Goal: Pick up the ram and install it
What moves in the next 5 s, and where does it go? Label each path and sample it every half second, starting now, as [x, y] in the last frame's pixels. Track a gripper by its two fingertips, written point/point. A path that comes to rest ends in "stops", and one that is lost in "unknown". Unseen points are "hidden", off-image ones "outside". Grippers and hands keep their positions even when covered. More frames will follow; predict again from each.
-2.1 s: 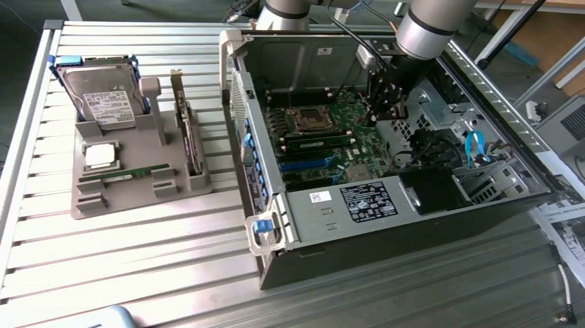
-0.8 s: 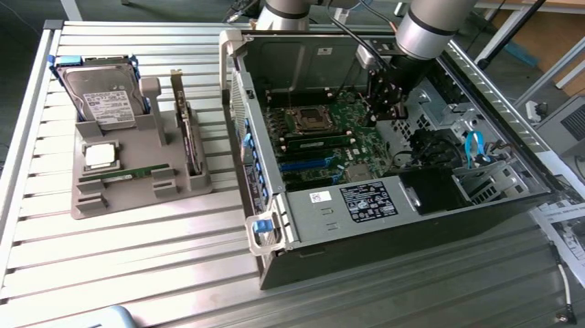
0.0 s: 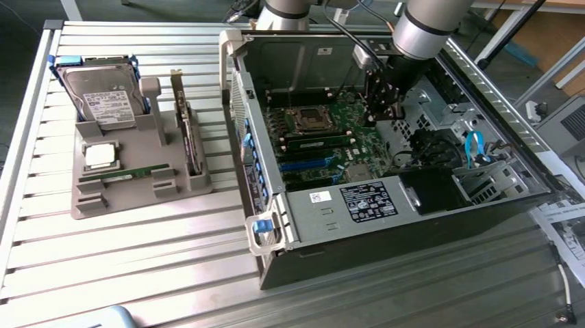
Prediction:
gripper: [362, 181]/[362, 181] [358, 180]/[358, 181] [354, 180]/[354, 181] [350, 180]/[350, 180] [349, 182]/[349, 182] [346, 184]/[346, 184] [345, 184]/[345, 185] stops

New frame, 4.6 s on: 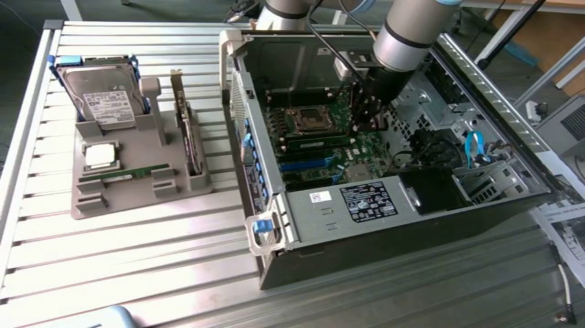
gripper: [344, 188]/[344, 188] [343, 189]/[343, 189] [343, 189]/[343, 189] [343, 190]/[343, 191] [344, 189]/[344, 190] [345, 187]/[345, 187] [346, 184]/[346, 184] [343, 183]/[343, 183] [338, 183]/[338, 183] [333, 182]/[333, 183] [327, 182]/[327, 182]

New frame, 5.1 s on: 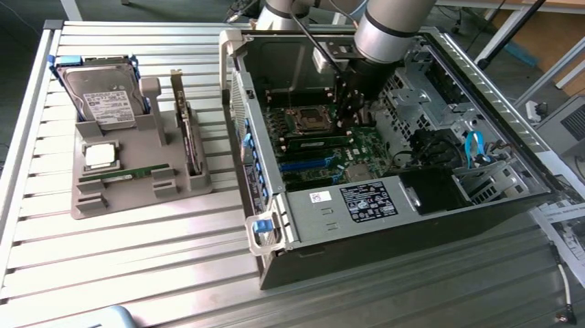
gripper: [326, 182]/[326, 182] [319, 182]/[319, 182] [309, 181]/[309, 181] [301, 181]/[301, 182] [296, 182]/[296, 183] [292, 183]/[292, 183] [289, 183]/[289, 184] [287, 184]/[287, 184] [285, 186]/[285, 186] stops

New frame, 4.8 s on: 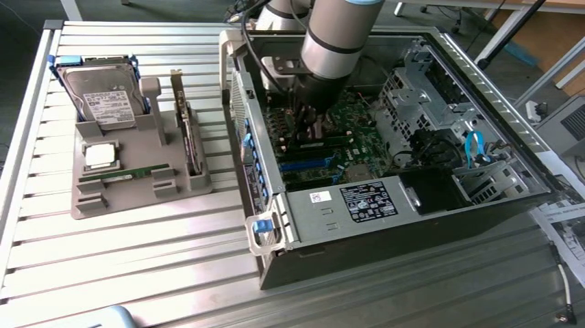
gripper: [284, 188]/[284, 188] [283, 189]/[283, 189] [283, 190]/[283, 190] [283, 188]/[283, 188] [284, 185]/[284, 185] [284, 182]/[284, 183] [285, 180]/[285, 180] [285, 177]/[285, 178] [286, 175]/[286, 175] [286, 172]/[286, 172] [287, 169]/[287, 169]

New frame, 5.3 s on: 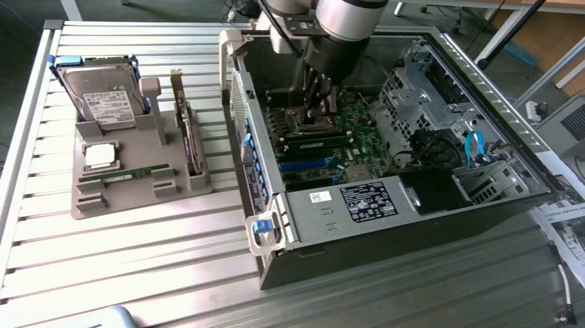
gripper: [289, 169]/[289, 169] [297, 169]/[297, 170] [303, 170]/[303, 170] [311, 170]/[311, 170] [318, 170]/[318, 171] [326, 171]/[326, 171] [333, 171]/[333, 171] [340, 172]/[341, 172] [347, 172]/[347, 172] [355, 172]/[355, 173] [363, 173]/[363, 173]

